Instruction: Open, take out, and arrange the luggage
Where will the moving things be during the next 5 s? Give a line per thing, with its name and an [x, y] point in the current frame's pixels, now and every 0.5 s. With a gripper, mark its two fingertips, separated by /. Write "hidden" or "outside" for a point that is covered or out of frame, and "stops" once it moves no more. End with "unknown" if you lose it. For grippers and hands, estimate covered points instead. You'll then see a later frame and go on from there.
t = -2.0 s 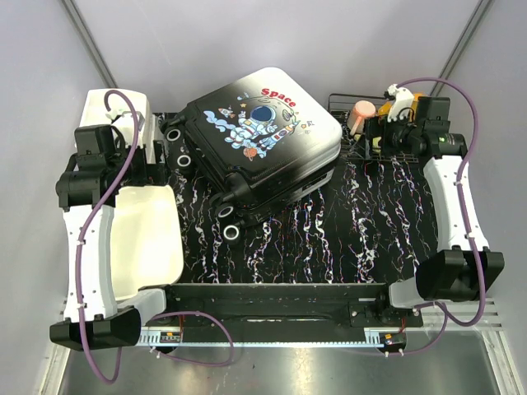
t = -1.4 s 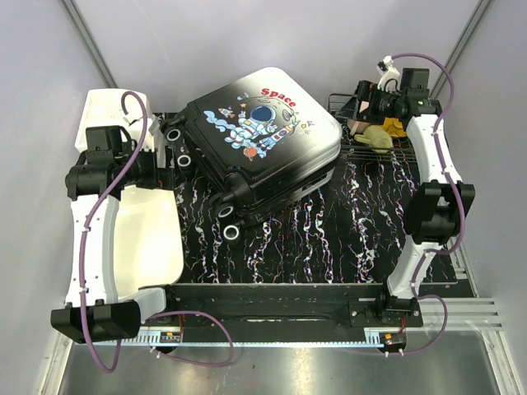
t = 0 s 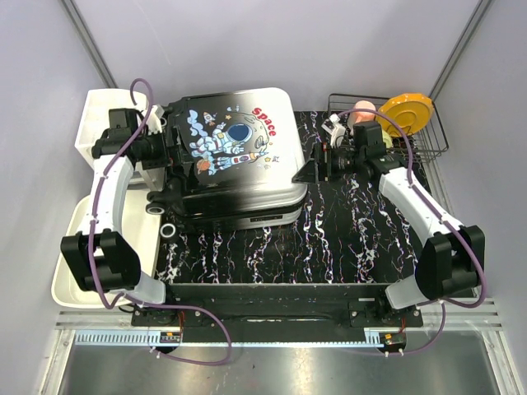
space-print suitcase: [237, 157] [250, 151] [249, 151] [241, 153] [241, 153] [241, 153] [247, 159] [259, 163] [257, 157] [223, 164] [221, 165]
robot's left gripper: [170, 164]/[194, 160] [189, 146]/[210, 145] [161, 156]/[185, 155] [171, 187]/[193, 179] [175, 186]/[195, 178] [179, 203]/[199, 195] [188, 202]/[206, 195] [198, 200]/[216, 194] [173, 149]/[196, 145] [167, 161]/[190, 160] [157, 133]/[181, 130]
robot's right gripper: [294, 180]/[308, 178] [312, 162]/[325, 163] [301, 172]/[315, 171] [288, 186]/[299, 183] [314, 96]/[329, 96] [295, 96]/[306, 100] [302, 119]/[308, 122] [322, 142]/[332, 144] [316, 155]/[328, 155] [275, 203]/[285, 197] [296, 191]/[307, 183]

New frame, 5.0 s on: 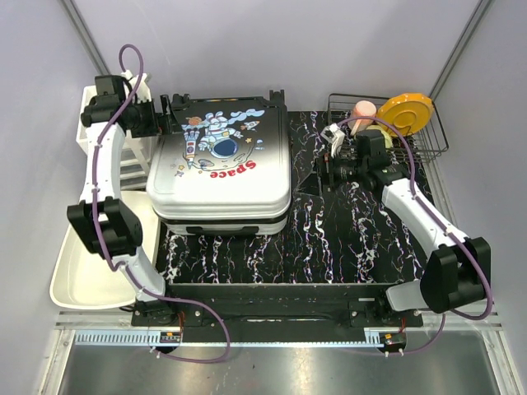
space-print suitcase: [221, 165] [226, 164] [227, 167] [228, 169] [229, 169] [230, 169] [236, 173] [236, 175] [236, 176] [237, 175] [247, 164]
robot's left gripper: [158, 133]/[182, 130] [171, 133]/[194, 132] [178, 130]/[200, 131] [178, 131]/[200, 133] [183, 123]/[205, 125] [182, 108]/[204, 109] [195, 112]/[213, 117] [194, 117]/[214, 121] [156, 179]/[178, 173] [157, 189]/[175, 176] [168, 151]/[184, 140]
robot's right gripper: [296, 190]/[307, 182] [304, 202]/[313, 189] [293, 217]/[299, 200] [283, 234]/[287, 214] [308, 184]/[317, 170] [303, 191]/[310, 176] [293, 218]/[298, 201] [281, 236]/[286, 219] [289, 213]/[297, 196] [330, 160]/[343, 146] [331, 177]/[341, 163]

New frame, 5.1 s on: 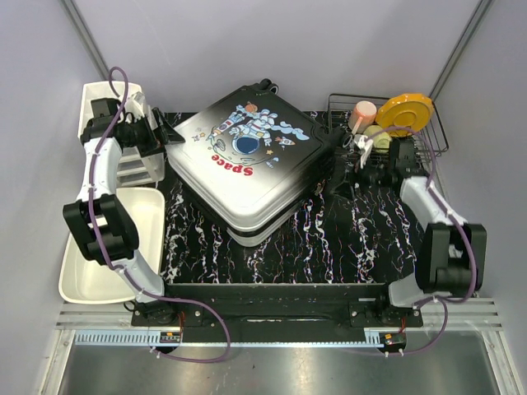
robot's left gripper: [167, 148]/[184, 139] [174, 145]/[194, 146] [179, 152]/[198, 151] [179, 152]/[198, 151] [179, 158]/[198, 156] [172, 161]/[192, 157] [168, 183]/[186, 176] [168, 180]/[186, 174] stops
robot's right gripper: [331, 190]/[340, 178] [330, 183]/[337, 176] [321, 183]/[326, 176] [321, 187]/[326, 180] [321, 184]/[321, 184] [334, 171]/[334, 171] [333, 164]/[333, 164] [332, 154]/[332, 154] [328, 151]/[328, 151] [323, 149]/[330, 144] [340, 146]/[359, 128]

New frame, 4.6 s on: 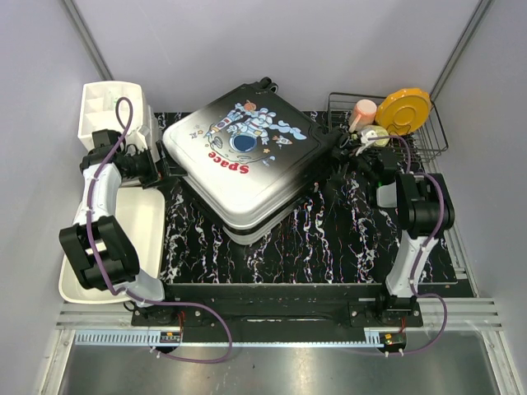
robot's left gripper: [171, 181]/[187, 172] [170, 175]/[188, 168] [176, 177]/[192, 172] [179, 190]/[196, 184] [174, 189]/[191, 182] [170, 188]/[186, 179] [176, 158]/[190, 150] [174, 142]/[188, 138] stops
robot's right gripper: [326, 155]/[340, 146] [340, 149]/[356, 128] [343, 149]/[350, 124] [331, 147]/[332, 121] [331, 147]/[329, 128] [321, 182]/[320, 166] [305, 202]/[307, 189] [312, 204]/[324, 180] [340, 193]/[349, 182] [308, 214]/[312, 206] [302, 213]/[306, 206]

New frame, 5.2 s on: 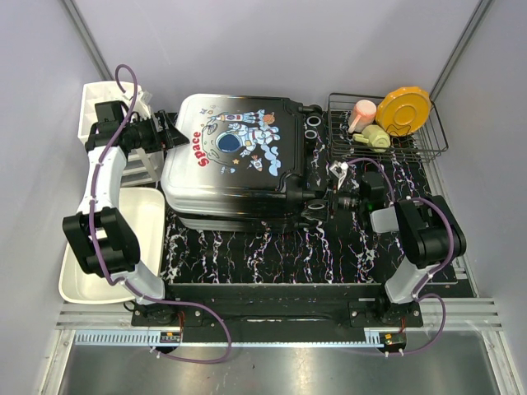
robot's left gripper: [173, 144]/[189, 140] [173, 145]/[189, 142] [172, 149]/[189, 145] [172, 150]/[189, 147] [172, 151]/[190, 149] [172, 150]/[190, 148] [172, 149]/[190, 147] [172, 149]/[190, 147] [171, 149]/[190, 148] [173, 151]/[192, 150] [179, 128]/[200, 131]
robot's right gripper: [301, 212]/[304, 205] [303, 210]/[303, 210] [309, 184]/[309, 184] [310, 163]/[310, 163] [315, 186]/[317, 176] [306, 199]/[305, 188] [303, 197]/[302, 195] [305, 193]/[305, 193] [304, 167]/[304, 167] [303, 161]/[303, 161] [290, 199]/[290, 199]

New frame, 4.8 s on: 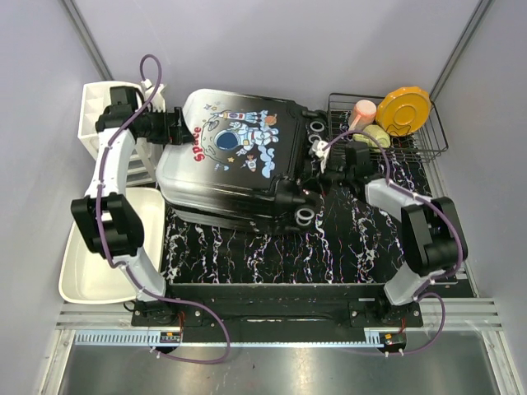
space-print suitcase: [236, 160] [229, 164] [229, 164] [229, 164] [229, 164] [227, 164] stops
robot's left gripper: [176, 139]/[196, 141] [207, 134]/[222, 153] [276, 213]/[263, 245] [284, 220]/[272, 243] [282, 222]/[274, 237] [275, 227]/[267, 242] [275, 228]/[267, 242] [271, 230]/[262, 245] [270, 229]/[262, 244] [268, 230]/[260, 245] [264, 231]/[256, 246]
robot's right gripper: [298, 185]/[298, 185] [285, 204]/[285, 204] [285, 204]/[285, 204] [285, 204]/[285, 204] [296, 193]/[296, 193] [312, 178]/[321, 165] [300, 190]/[310, 174] [296, 193]/[304, 181] [298, 192]/[298, 192] [306, 185]/[306, 185] [322, 165]/[322, 165]

